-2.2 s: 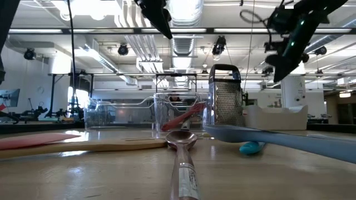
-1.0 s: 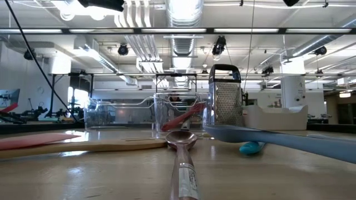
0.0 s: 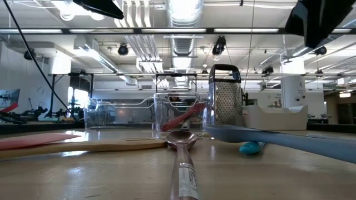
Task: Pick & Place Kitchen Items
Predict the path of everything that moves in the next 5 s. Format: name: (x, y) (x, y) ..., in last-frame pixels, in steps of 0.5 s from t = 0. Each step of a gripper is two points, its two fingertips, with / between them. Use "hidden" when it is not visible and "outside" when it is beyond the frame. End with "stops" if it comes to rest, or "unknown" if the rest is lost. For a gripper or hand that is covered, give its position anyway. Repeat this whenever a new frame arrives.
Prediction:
steel knife: (316, 137) (316, 137) (316, 137) (316, 137) (309, 116) (283, 29) hidden hidden hidden hidden hidden
robot's left gripper: (124, 18)/(123, 15) (124, 18)/(123, 16) (124, 18)/(123, 17) (123, 19)/(122, 18) (123, 19)/(122, 18) (124, 19)/(123, 17) (154, 7)/(155, 3) outside outside outside outside
robot's right gripper: (325, 26)/(311, 45) (353, 84)/(326, 102) (347, 127)/(324, 134) (351, 174)/(331, 168) (330, 137)/(329, 137) (257, 22)/(258, 23) outside outside outside stops

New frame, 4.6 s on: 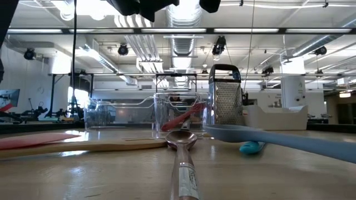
steel knife: hidden hidden (165, 4) (153, 21) (134, 50) (126, 74) (120, 96) (123, 110) (121, 118) (120, 126) (120, 126)
robot's left gripper: outside outside outside (142, 25)/(143, 24) (117, 48)/(118, 49) (102, 75)/(102, 75) (105, 93)/(104, 93) (104, 107)/(104, 108) (103, 120)/(103, 121) (107, 114)/(105, 117) (123, 69)/(125, 69)

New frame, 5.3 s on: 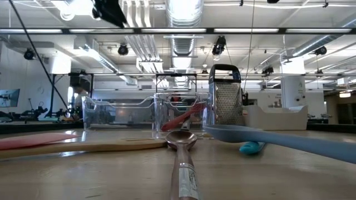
gray serving spoon: (286, 142) (286, 142) (286, 142) (286, 142) (286, 142) (286, 142) (286, 142) (286, 142) (280, 98) (243, 48) (199, 41)
robot's left gripper: (124, 30)/(127, 26) outside (125, 8)/outside (122, 20)/(125, 14) (119, 13)/(119, 4) (118, 19)/(117, 10) (118, 19)/(117, 10) (118, 19)/(117, 10) (118, 20)/(117, 12) stops
robot's right gripper: outside outside outside outside (269, 51)/(269, 52) (268, 74)/(272, 84) (270, 117)/(279, 125) (267, 164)/(277, 165) (272, 107)/(273, 109) (219, 30)/(220, 31) (183, 39)/(184, 40)

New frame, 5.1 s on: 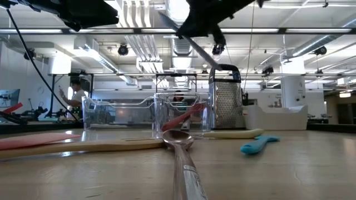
gray serving spoon: (190, 41) (181, 60) (183, 85) (185, 89) (186, 84) (192, 96) (194, 103) (193, 107) (191, 111) stops
robot's left gripper: (119, 21)/(118, 13) (119, 21)/(119, 14) (119, 22)/(119, 16) (119, 25)/(118, 19) (119, 25)/(118, 19) (119, 25)/(118, 19) (120, 27)/(120, 22) stops
robot's right gripper: (178, 36)/(179, 36) (175, 54)/(176, 54) (176, 81)/(177, 81) (176, 78)/(177, 78) (180, 77)/(181, 78) (190, 89)/(191, 89) (188, 91)/(192, 93) (179, 82)/(187, 85) (198, 69)/(203, 70) (241, 79)/(240, 82) (250, 112)/(248, 113)

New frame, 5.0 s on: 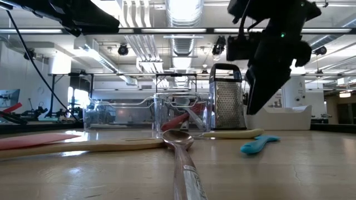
cream-handled knife: (204, 135) (204, 135) (204, 135) (204, 135) (205, 133) (206, 130) (204, 121) (194, 86) (209, 26) hidden hidden
robot's left gripper: (119, 30)/(120, 24) (119, 30)/(120, 24) (119, 31)/(119, 25) (119, 31)/(119, 25) (119, 31)/(119, 25) (119, 31)/(119, 26) (119, 31)/(119, 26) (118, 32)/(119, 26) (117, 38)/(117, 32) (136, 3)/outside outside
robot's right gripper: (250, 112)/(248, 113) (247, 134)/(244, 132) (240, 126)/(238, 125) (238, 127)/(237, 126) (251, 144)/(249, 142) (248, 141)/(247, 140) (243, 116)/(242, 117) (234, 88)/(233, 90) (238, 45)/(238, 47) outside outside

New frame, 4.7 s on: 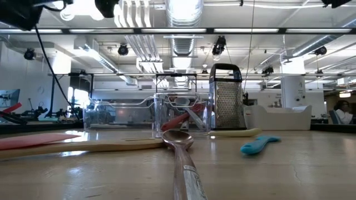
cream-handled knife: hidden hidden hidden hidden (155, 14) (132, 48) (127, 83) (124, 108) (122, 111) (122, 123) (122, 126)
robot's left gripper: outside outside outside outside (158, 3)/(159, 2) (135, 57)/(136, 58) (126, 95)/(126, 96) (119, 113)/(119, 114) (118, 118)/(118, 119) (120, 112)/(119, 118) (121, 79)/(123, 83)
robot's right gripper: outside outside outside outside outside/(225, 5) (229, 8)/(221, 29) (228, 13)/(221, 32) (230, 19)/(224, 38) (228, 21)/(222, 38) (229, 21)/(222, 38) (229, 24)/(223, 40)

